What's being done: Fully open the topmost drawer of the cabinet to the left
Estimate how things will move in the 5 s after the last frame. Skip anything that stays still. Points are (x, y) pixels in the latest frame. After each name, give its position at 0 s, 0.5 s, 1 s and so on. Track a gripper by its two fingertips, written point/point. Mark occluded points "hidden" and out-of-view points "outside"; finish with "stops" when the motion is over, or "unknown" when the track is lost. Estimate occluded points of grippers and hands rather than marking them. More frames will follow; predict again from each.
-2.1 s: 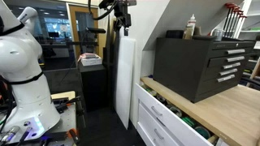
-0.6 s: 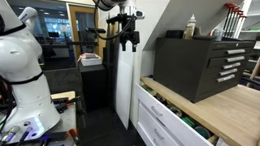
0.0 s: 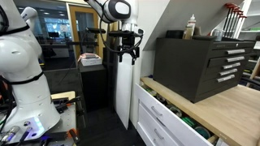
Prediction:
gripper: (133, 64)/(122, 62) (133, 64)/(121, 62) (134, 71)/(122, 69) (133, 82)/(122, 80) (133, 83)/(121, 81) (133, 83)/(121, 82) (134, 87)/(123, 86) (135, 93)/(124, 93) (142, 94)/(132, 95) (148, 91)/(139, 93) (151, 93)/(142, 95)

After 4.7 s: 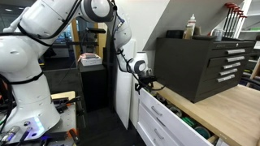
white drawer with tape rolls: (173, 117) (173, 117) (173, 117) (173, 117) (173, 117) (173, 118) (170, 118) (165, 119) (158, 121) stops
gripper: (150, 92)/(140, 94) (153, 93)/(144, 96) (156, 95)/(146, 98) (156, 97)/(146, 100) (155, 99)/(150, 100) (154, 99)/(151, 100) (152, 99)/(149, 100) (143, 102)/(140, 103) (130, 106)/(128, 106) (129, 101)/(123, 102) (131, 91)/(121, 93)

